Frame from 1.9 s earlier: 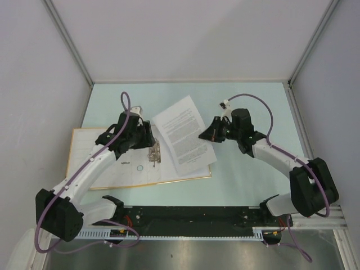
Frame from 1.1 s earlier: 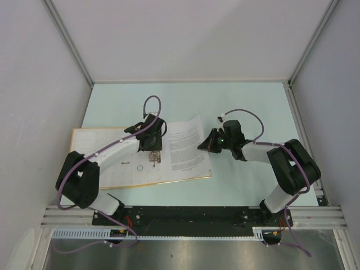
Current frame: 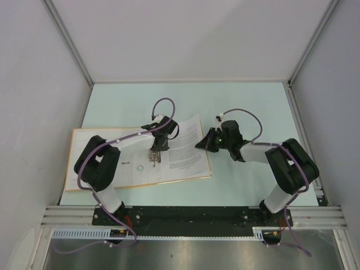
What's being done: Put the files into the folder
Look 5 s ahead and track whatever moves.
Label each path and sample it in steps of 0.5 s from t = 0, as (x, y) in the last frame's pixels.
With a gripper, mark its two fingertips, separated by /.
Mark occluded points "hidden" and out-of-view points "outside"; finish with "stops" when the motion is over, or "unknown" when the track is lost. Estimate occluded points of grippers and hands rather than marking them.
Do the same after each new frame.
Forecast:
robot's left gripper: (157, 148)/(161, 148) (157, 148)/(162, 148) (157, 148)/(161, 148) (157, 149)/(161, 149) (158, 149)/(159, 149) (157, 148)/(159, 148) (157, 148)/(159, 148) (158, 148)/(159, 148) (157, 148)/(160, 148) (157, 146)/(167, 145) (159, 135)/(170, 134)
robot's right gripper: (196, 146)/(196, 146) (195, 146)/(195, 146) (195, 147)/(195, 147) (194, 147)/(194, 147) (194, 147)/(194, 147) (194, 147)/(194, 147) (192, 148)/(192, 148) (191, 149)/(191, 149) (191, 150)/(191, 150) (191, 150)/(191, 150) (190, 152)/(193, 153)

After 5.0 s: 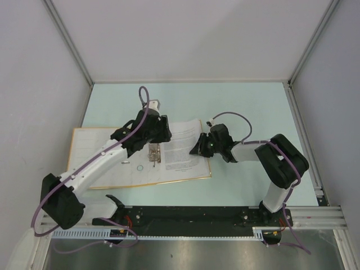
printed white paper sheet: (182, 148) (183, 149) (183, 149) (183, 149) (183, 149) (183, 149) (183, 149) (180, 146) (175, 143) stops
yellow ring binder: (138, 155) (138, 155) (138, 155) (138, 155) (138, 155) (138, 155) (138, 155) (136, 154) (131, 153) stops
robot's left gripper: (159, 135)/(171, 135) (148, 136)/(161, 135) (138, 149)/(148, 147) (138, 149)/(148, 148) (138, 149)/(149, 147) (138, 149)/(149, 147) (138, 149)/(149, 147) (140, 150)/(153, 149) (145, 150)/(159, 149) (145, 144)/(149, 143) (142, 147)/(144, 146)
robot's right gripper: (190, 152)/(193, 153) (198, 149)/(215, 149) (173, 140)/(182, 139) (161, 147)/(163, 147) (156, 147)/(158, 147) (157, 148)/(158, 148) (157, 148)/(157, 148) (155, 147)/(155, 147) (151, 145)/(152, 145) stops

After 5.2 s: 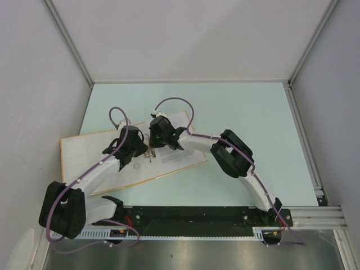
printed white paper sheet: (174, 142) (173, 142) (173, 142) (173, 142) (174, 142) (174, 141) (174, 142) (178, 149) (183, 157) (184, 157) (196, 162)
yellow ring binder: (130, 153) (130, 153) (130, 153) (130, 153) (130, 153) (130, 153) (130, 153) (135, 151) (143, 146) (144, 146) (157, 147)
robot's left gripper: (145, 147)/(146, 147) (148, 145)/(148, 145) (147, 146)/(148, 146) (135, 138)/(147, 134) (127, 148)/(141, 142) (118, 147)/(132, 142) (119, 148)/(133, 142) (124, 147)/(138, 141) (124, 146)/(138, 140) (123, 147)/(137, 141) (122, 148)/(137, 141)
robot's right gripper: (151, 145)/(151, 145) (151, 146)/(151, 146) (150, 146)/(150, 146) (148, 146)/(152, 145) (156, 151)/(167, 140) (150, 162)/(152, 148) (150, 161)/(150, 154) (154, 161)/(155, 153) (153, 152)/(157, 139) (146, 151)/(149, 144) (157, 149)/(157, 149)

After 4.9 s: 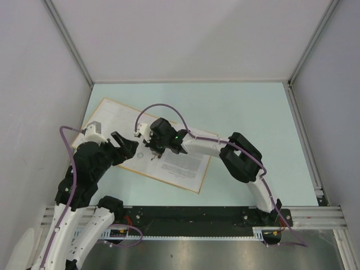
printed white paper sheet: (186, 159) (220, 169) (229, 170) (229, 169) (219, 166) (211, 156) (232, 162) (230, 161) (218, 156) (219, 151) (217, 143)
yellow ring binder: (146, 145) (183, 150) (192, 151) (191, 150) (183, 140) (177, 138) (195, 143) (197, 144) (192, 143) (197, 141) (201, 134)
robot's left gripper: (122, 148)/(137, 142) (116, 141)/(131, 129) (126, 147)/(135, 134) (134, 149)/(140, 138) (133, 125)/(134, 124) (133, 127)/(134, 127) (154, 138)/(154, 138) (149, 134)/(149, 134) (147, 133)/(147, 133) (140, 132)/(157, 136) (137, 125)/(155, 128)
robot's right gripper: (153, 148)/(153, 148) (188, 152)/(188, 152) (197, 152)/(197, 152) (196, 152)/(196, 152) (189, 150)/(189, 150) (170, 147)/(173, 144) (179, 134)/(195, 132) (167, 108)/(187, 109) (148, 95)/(164, 98) (163, 105)/(164, 105) (203, 113)/(203, 113)

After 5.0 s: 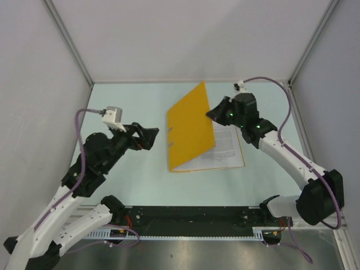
yellow ring binder: (201, 134) (203, 141) (205, 142) (208, 141) (204, 140) (203, 140) (204, 140) (210, 134) (244, 114) (256, 113) (253, 113)
robot's left gripper: (140, 125)/(158, 128) (156, 138)/(173, 138) (154, 157)/(170, 154) (157, 144)/(171, 140) (158, 155)/(170, 152) (131, 137)/(146, 134) (119, 144)/(135, 139) (118, 144)/(134, 139) (125, 140)/(141, 134) (134, 139)/(149, 134) (125, 121)/(140, 118)
robot's right gripper: (207, 114)/(207, 114) (231, 137)/(231, 137) (234, 146)/(234, 146) (244, 140)/(244, 140) (229, 124)/(244, 128) (193, 163)/(204, 146) (175, 172)/(177, 153) (172, 138)/(179, 127) (210, 97)/(221, 93) (202, 100)/(218, 95) (220, 96)/(244, 96)

